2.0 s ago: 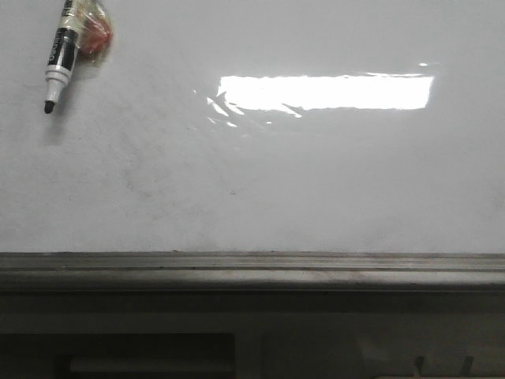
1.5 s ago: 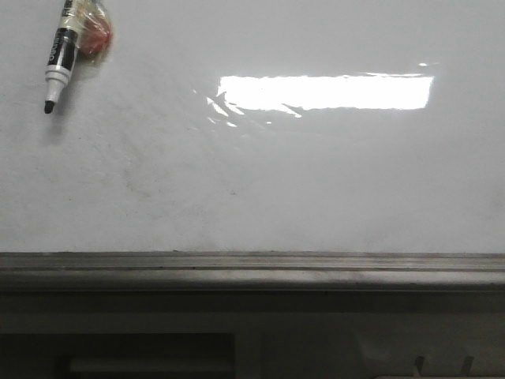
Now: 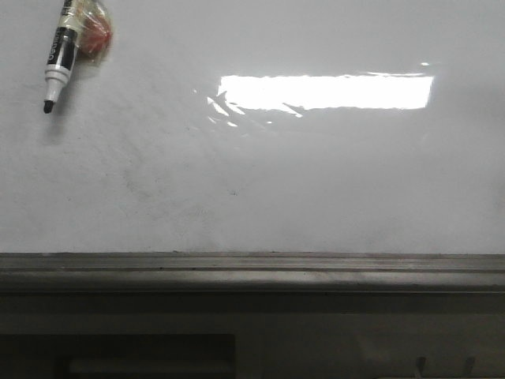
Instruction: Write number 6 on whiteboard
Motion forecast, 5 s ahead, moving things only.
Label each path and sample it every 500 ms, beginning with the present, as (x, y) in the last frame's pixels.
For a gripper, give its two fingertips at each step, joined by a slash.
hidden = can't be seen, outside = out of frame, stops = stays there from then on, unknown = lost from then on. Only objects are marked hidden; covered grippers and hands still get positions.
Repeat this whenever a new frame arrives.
black whiteboard marker with taped red magnet: (73, 38) (73, 38) (74, 35) (82, 21) (107, 17) (147, 31) (151, 26) (159, 7) hidden (320, 0) (336, 37)
left gripper: outside outside (61, 15)/(15, 39) (75, 17)/(44, 30) (101, 31)/(80, 35) (136, 52)/(113, 53) (138, 44)/(115, 45) (128, 7)/(105, 8) outside outside outside
right gripper: outside outside outside outside outside (319, 0)/(336, 0) (229, 0)/(248, 0) outside outside outside (386, 17)/(410, 35)

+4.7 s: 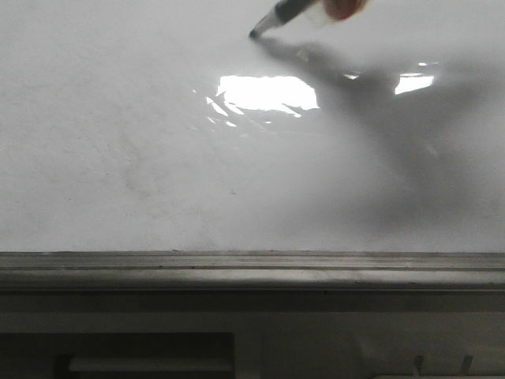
black whiteboard marker with taped red magnet: (320, 0) (347, 62) (275, 10) (196, 0) (184, 0) (187, 0) (123, 0) (36, 5) (47, 27) (95, 34) (94, 40)
left gripper: outside outside outside outside (226, 3)/(174, 0) (222, 3)/(176, 0) outside outside (60, 30)/(40, 38) (109, 45)/(88, 49) outside

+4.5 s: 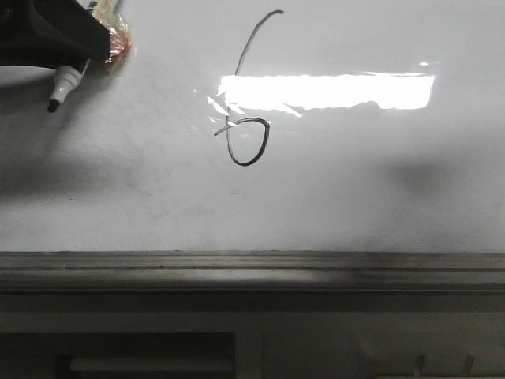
black whiteboard marker with taped red magnet: (95, 33) (94, 40) (93, 46) stops

